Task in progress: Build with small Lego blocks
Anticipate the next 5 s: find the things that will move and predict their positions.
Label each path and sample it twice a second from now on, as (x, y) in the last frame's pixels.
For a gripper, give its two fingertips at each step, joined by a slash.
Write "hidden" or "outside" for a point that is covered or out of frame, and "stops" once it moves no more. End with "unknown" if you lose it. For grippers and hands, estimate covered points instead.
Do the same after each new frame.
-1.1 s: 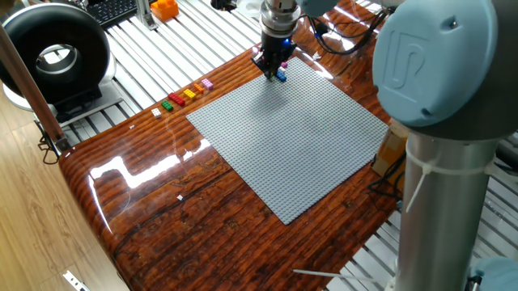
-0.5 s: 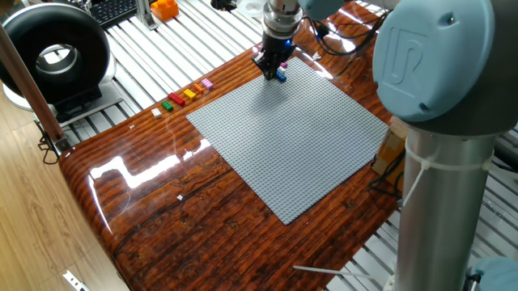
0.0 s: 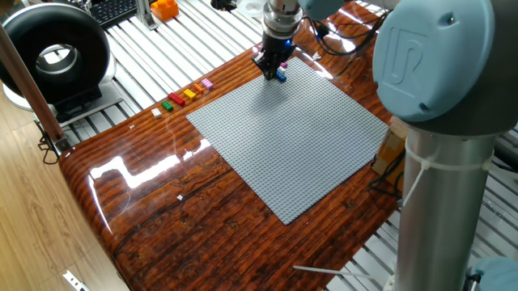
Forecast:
gripper: (268, 77)/(269, 76) (267, 77)/(267, 76) (268, 78)/(272, 76) (266, 80)/(278, 73) (267, 82)/(280, 73) (264, 81)/(278, 72) (265, 79)/(275, 73) (265, 77)/(276, 71) (268, 74)/(275, 70) (264, 71)/(265, 70) (254, 68)/(254, 68)

